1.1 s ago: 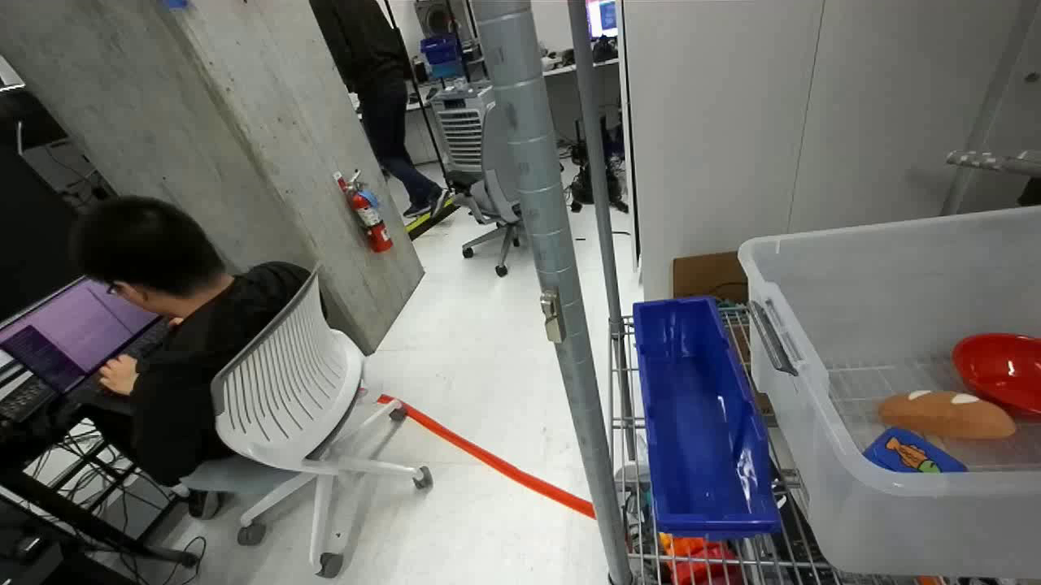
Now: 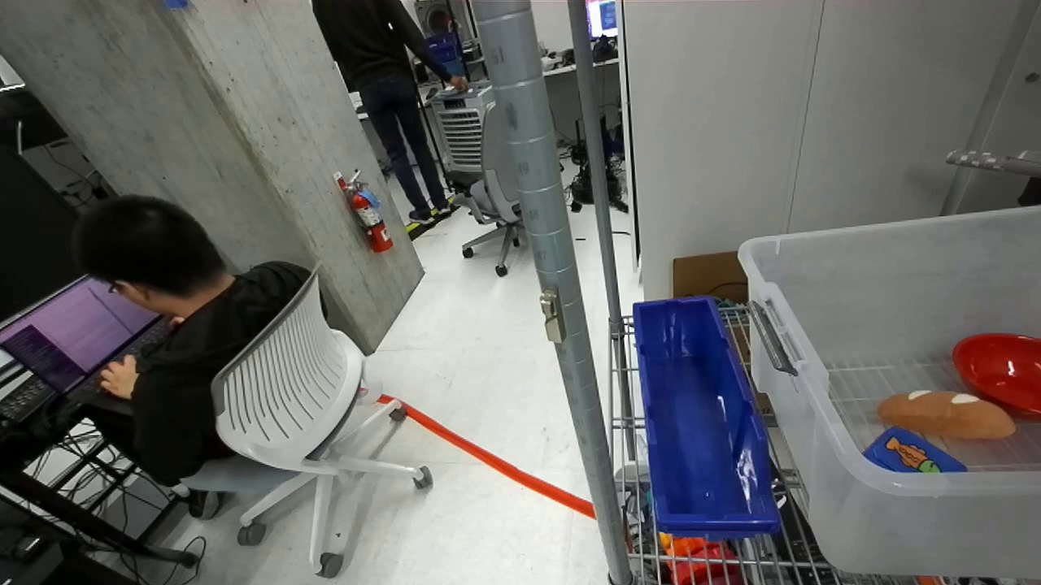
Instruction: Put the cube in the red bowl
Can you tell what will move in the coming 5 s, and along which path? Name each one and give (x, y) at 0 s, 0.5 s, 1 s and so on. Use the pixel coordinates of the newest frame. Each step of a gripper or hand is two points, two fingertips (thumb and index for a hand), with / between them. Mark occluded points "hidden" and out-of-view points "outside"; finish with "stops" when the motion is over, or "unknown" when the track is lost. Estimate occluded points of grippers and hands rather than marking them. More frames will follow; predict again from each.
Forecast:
colorful patterned cube: (906, 474) (906, 474) (906, 474) (906, 474) (906, 474) (906, 474) (906, 471) (896, 463) (900, 431) (955, 347) (1011, 286)
human hand on the left: (133, 361)/(122, 356) (134, 363)/(122, 358) (141, 343)/(122, 333) (150, 319)/(126, 303) (153, 321)/(134, 305) (155, 324)/(135, 309) (157, 326)/(137, 312) (140, 348)/(121, 342) (134, 364)/(123, 357) stops
gripper: outside outside outside/(990, 230) (1000, 327)/(912, 298) (992, 409)/(903, 382) (984, 453)/(894, 429) (953, 467)/(891, 452) (926, 457)/(915, 455) (912, 415)/(908, 414) (1018, 304)/(1013, 303) outside

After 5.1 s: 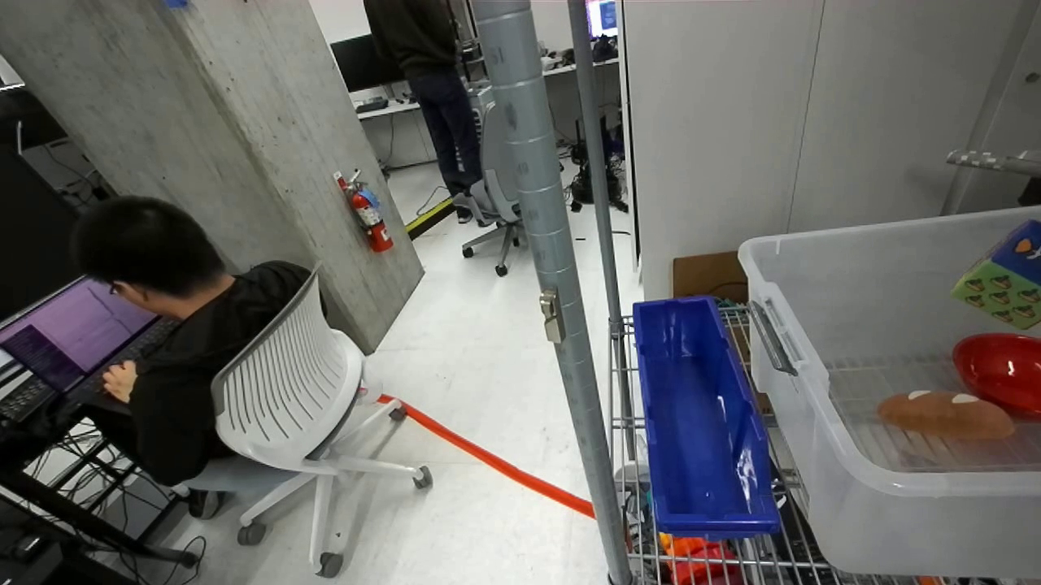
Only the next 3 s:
colorful patterned cube: (1018, 278) (1035, 302) (1017, 331) (1008, 349) (1007, 355) stops

